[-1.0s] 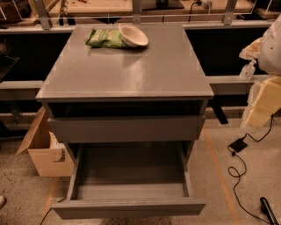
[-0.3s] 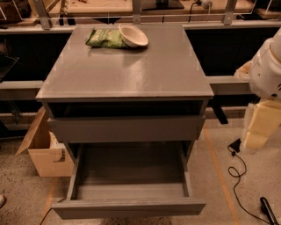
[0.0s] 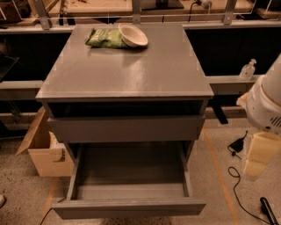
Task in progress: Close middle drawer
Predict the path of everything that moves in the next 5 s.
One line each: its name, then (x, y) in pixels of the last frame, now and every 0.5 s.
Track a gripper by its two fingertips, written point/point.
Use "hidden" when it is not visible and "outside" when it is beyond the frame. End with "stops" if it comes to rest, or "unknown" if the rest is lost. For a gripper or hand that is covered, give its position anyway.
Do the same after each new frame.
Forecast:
robot gripper: (250, 177)/(239, 102) (240, 202)/(237, 132) (238, 203)/(236, 134) (220, 210)/(221, 160) (202, 216)/(206, 185) (196, 216)/(198, 198) (194, 219)/(196, 206) (193, 222)/(194, 210) (188, 223)/(190, 215) (184, 223)/(184, 215) (181, 218)/(180, 211)

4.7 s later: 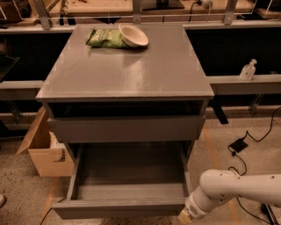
gray drawer: (130, 180) (130, 177) (129, 173) (129, 171) (129, 169) (129, 167) (129, 163) (129, 159) (129, 157) stops
robot gripper: (183, 222)/(182, 214) (180, 216)/(179, 210) (177, 210)/(175, 204) (173, 203)/(170, 198) (170, 199)/(167, 194) (167, 192)/(164, 188) (161, 183)/(158, 179) (156, 174)/(153, 170) (154, 169)/(151, 165) (155, 169)/(151, 164) (162, 177)/(158, 171)

